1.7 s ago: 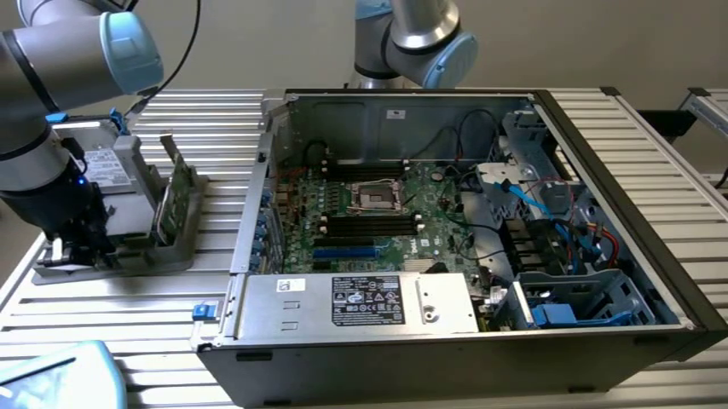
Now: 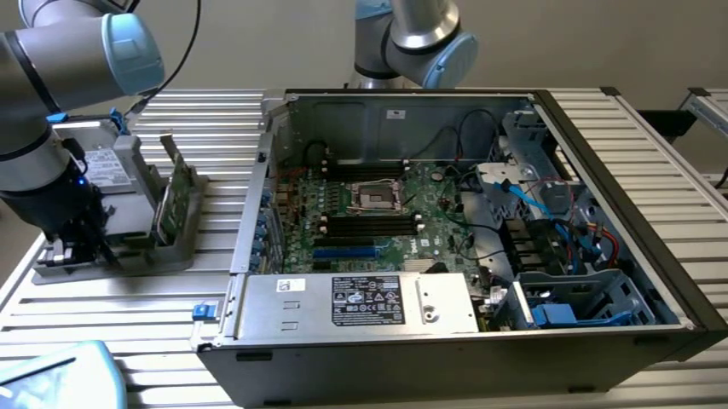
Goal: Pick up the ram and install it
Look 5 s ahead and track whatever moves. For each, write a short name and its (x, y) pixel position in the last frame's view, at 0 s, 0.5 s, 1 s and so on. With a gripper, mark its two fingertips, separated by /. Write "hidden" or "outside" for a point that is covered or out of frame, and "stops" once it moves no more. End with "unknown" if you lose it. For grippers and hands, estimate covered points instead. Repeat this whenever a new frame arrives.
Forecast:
green RAM stick: (92, 257) (92, 257) (92, 257) (92, 257) (92, 256) (91, 256) (89, 254) (87, 252) (83, 249) (77, 244) (71, 239)
gripper: (103, 259)/(103, 261) (103, 259)/(102, 261) (103, 259)/(102, 261) (103, 259)/(102, 261) (103, 259)/(103, 261) (103, 256)/(103, 258) (101, 253)/(101, 255) (98, 251)/(97, 253) (95, 249)/(94, 251) (92, 247)/(91, 249) (88, 242)/(87, 245)

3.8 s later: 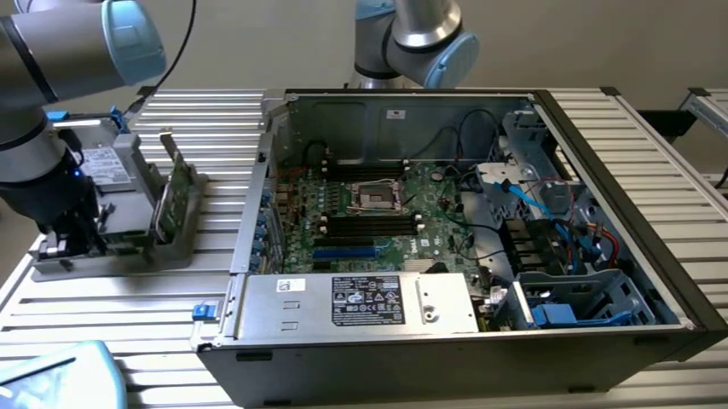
green RAM stick: (85, 251) (79, 246) (73, 241) (67, 236) (61, 231) (59, 218) (60, 208) (65, 195) (71, 183) (78, 172) (89, 162)
gripper: (96, 250)/(95, 252) (93, 248)/(93, 250) (90, 245)/(90, 247) (85, 238)/(84, 240) (78, 228)/(78, 230) (76, 216)/(75, 219) (80, 205)/(79, 207) (85, 192)/(84, 194) (92, 180)/(92, 182) (102, 169)/(101, 171) (113, 160)/(112, 162)

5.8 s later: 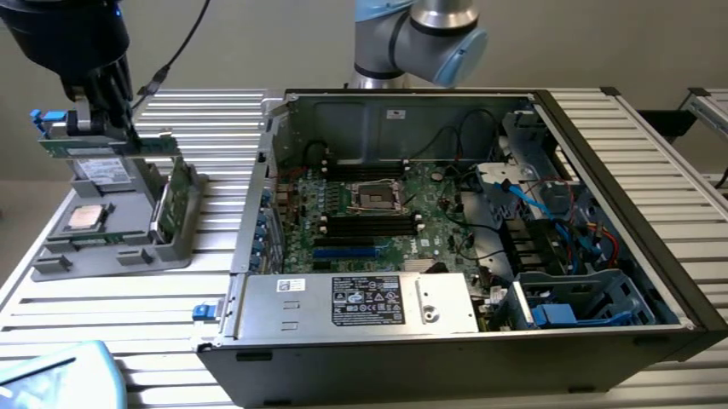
green RAM stick: (109, 147) (124, 136) (139, 127) (161, 122) (184, 118) (204, 120) (224, 121) (245, 122) (266, 124) (288, 125) (306, 128)
gripper: (133, 145)/(133, 147) (149, 132)/(149, 135) (168, 123)/(168, 125) (189, 117)/(189, 120) (209, 117)/(209, 119) (227, 117)/(227, 119) (246, 119)/(246, 121) (267, 120)/(268, 123) (288, 120)/(288, 123) (308, 122)/(309, 124) (326, 126)/(327, 129)

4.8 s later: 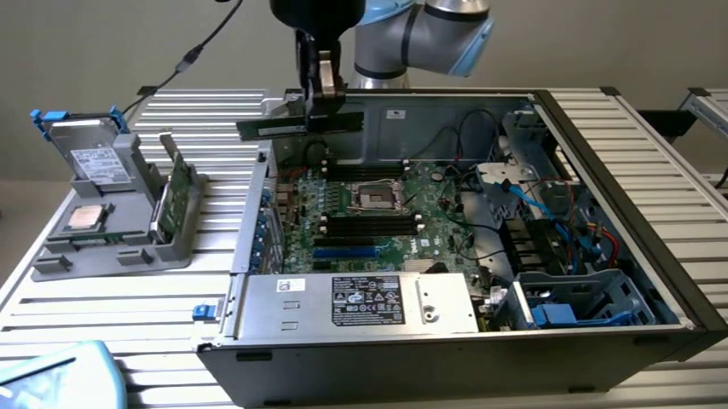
green RAM stick: (300, 126) (315, 132) (320, 136) (324, 141) (339, 145) (353, 148) (367, 151) (381, 153) (386, 159) (391, 164) (393, 167)
gripper: (320, 124)/(321, 126) (333, 129)/(334, 132) (338, 135)/(339, 137) (342, 140)/(342, 142) (354, 143)/(354, 145) (369, 146)/(369, 148) (385, 148)/(386, 150) (397, 152)/(398, 154) (404, 158)/(405, 160) (408, 163)/(408, 165) (406, 166)/(407, 168)

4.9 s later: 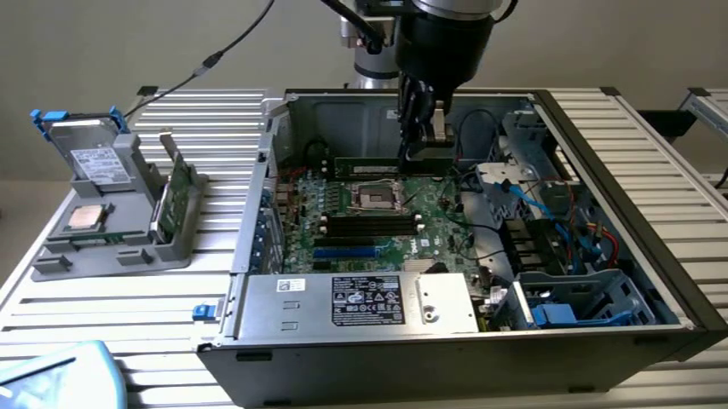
green RAM stick: (394, 167) (392, 169) (390, 172) (389, 175) (387, 180) (385, 184) (384, 190) (383, 195) (381, 199) (378, 202) (377, 203)
gripper: (407, 166)/(407, 168) (404, 167)/(405, 169) (401, 169)/(402, 171) (400, 173)/(400, 175) (398, 178)/(399, 180) (397, 182)/(398, 184) (397, 187)/(397, 189) (396, 192)/(396, 194) (395, 196)/(395, 198) (391, 199)/(391, 201) (388, 200)/(388, 202)

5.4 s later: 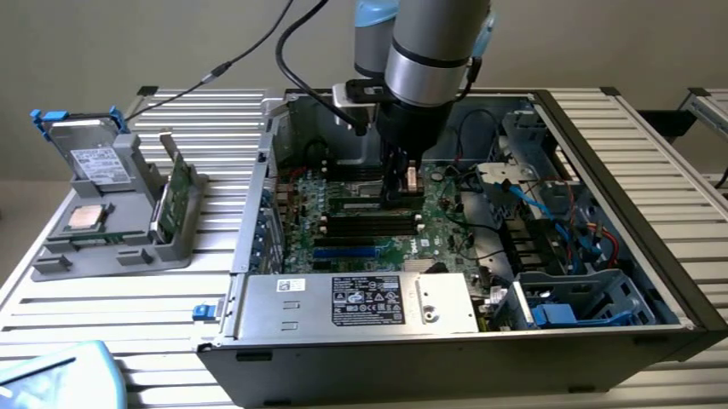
green RAM stick: (377, 204) (376, 204) (375, 205) (375, 207) (374, 208) (374, 210) (373, 212) (372, 216) stops

